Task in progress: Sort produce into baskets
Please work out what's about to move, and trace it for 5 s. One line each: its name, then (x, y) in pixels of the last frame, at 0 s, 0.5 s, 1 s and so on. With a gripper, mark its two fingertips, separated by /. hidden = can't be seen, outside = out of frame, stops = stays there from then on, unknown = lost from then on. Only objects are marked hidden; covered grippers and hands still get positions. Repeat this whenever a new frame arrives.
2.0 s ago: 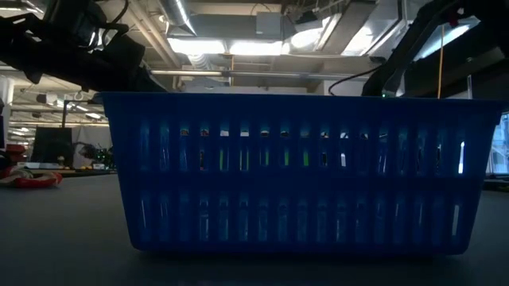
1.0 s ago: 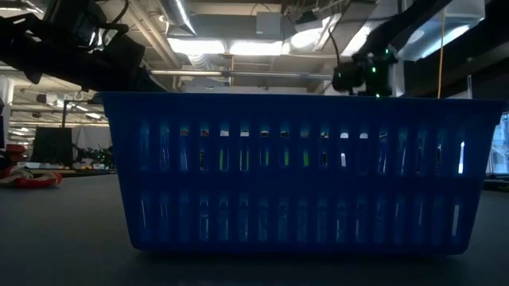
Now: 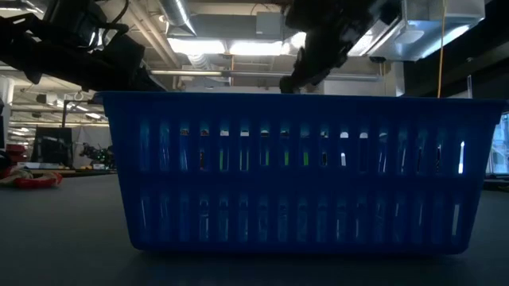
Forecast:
green pear: (289, 84) (316, 50) (324, 58) (337, 125) (329, 163) (320, 216) stops
robot's right gripper: (289, 77)/(288, 78) (316, 35)/(314, 38) (322, 39)/(318, 43) (337, 128)/(333, 131) (339, 116)/(314, 129) (331, 61)/(316, 68) (370, 101)/(360, 103) (382, 124)/(378, 122) (390, 131)/(392, 128) (406, 153)/(409, 147) (422, 170)/(420, 164)

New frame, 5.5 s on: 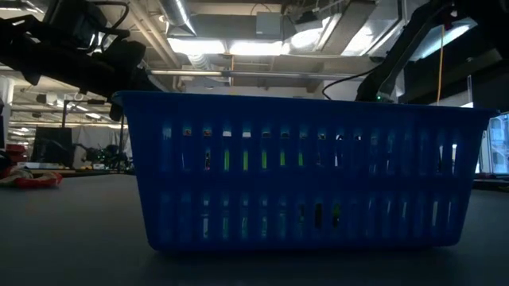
robot's right gripper: (416, 179)/(414, 173) (416, 181)/(415, 178) (420, 177)/(420, 176) (435, 171)/(431, 165) (436, 180)/(430, 173) (427, 177)/(427, 176) (430, 172)/(429, 171) (424, 173)/(419, 168) (437, 182)/(428, 177) (435, 181)/(435, 181) (391, 162)/(391, 162)

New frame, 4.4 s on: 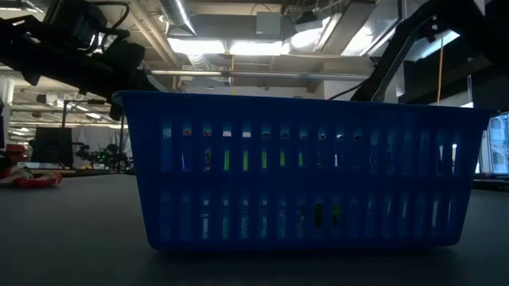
robot's left gripper: (172, 106)/(174, 103) (172, 106)/(174, 103) (172, 106)/(174, 103) (172, 106)/(174, 103) (172, 104)/(174, 101) (172, 102)/(173, 98) (173, 100)/(174, 96) (166, 112)/(169, 100) (105, 133)/(112, 126) (70, 162)/(76, 162) (57, 170)/(59, 173)
robot's right gripper: (435, 182)/(434, 181) (405, 168)/(405, 168) (326, 139)/(326, 139) (267, 113)/(267, 113) (255, 130)/(255, 130) (251, 161)/(251, 160) (281, 89)/(277, 96) (332, 79)/(328, 85) (336, 98)/(335, 101) (331, 93)/(331, 97) (331, 93)/(330, 96)

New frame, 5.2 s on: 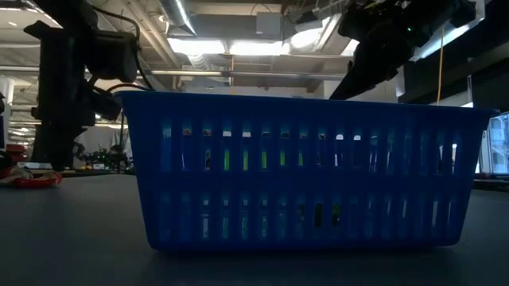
pinkish-orange produce piece: (49, 177) (49, 179) (67, 171) (116, 155) (166, 147) (215, 138) (245, 133) hidden hidden hidden hidden
robot's left gripper: (59, 169)/(61, 172) (48, 180)/(49, 185) (52, 181)/(52, 182) (148, 139)/(149, 138) (219, 103)/(221, 101) (246, 118)/(248, 116) (244, 154)/(246, 153) (242, 154)/(249, 149) (222, 121)/(227, 114) (142, 122)/(146, 117) (84, 146)/(89, 144)

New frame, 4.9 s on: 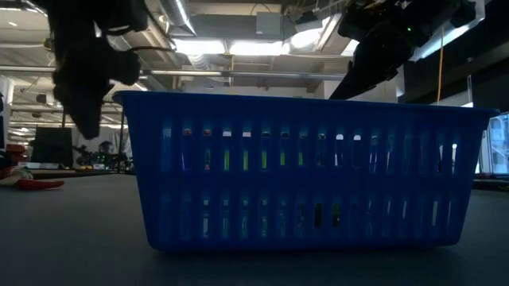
red chili pepper: (38, 184) (38, 184) (38, 184) (45, 182) hidden (216, 90) hidden hidden hidden hidden hidden
robot's left gripper: (91, 140)/(96, 137) (54, 166)/(59, 166) (38, 186)/(42, 188) (41, 192)/(42, 193) (140, 151)/(142, 150) (214, 89)/(216, 86) (237, 96)/(240, 94) (246, 131)/(250, 131) (242, 146)/(248, 146) (232, 125)/(240, 124) (176, 107)/(180, 105)
robot's right gripper: (331, 93)/(330, 96) (331, 93)/(330, 96) (331, 93)/(330, 96) (331, 93)/(330, 96) (331, 93)/(330, 96) (329, 91)/(329, 94) (322, 83)/(322, 87) stops

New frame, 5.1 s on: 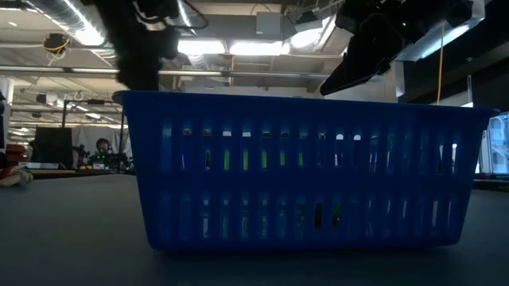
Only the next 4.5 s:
off-white produce piece: (18, 178) (18, 179) (18, 181) (31, 176) (53, 168) (126, 151) (214, 87) hidden hidden hidden
robot's left gripper: (156, 110)/(160, 108) (83, 130)/(86, 130) (38, 162)/(38, 165) (18, 182)/(16, 185) (27, 179)/(27, 179) (131, 125)/(131, 124) (213, 83)/(213, 83) (250, 104)/(251, 104) (264, 138)/(265, 137) (261, 149)/(262, 148)

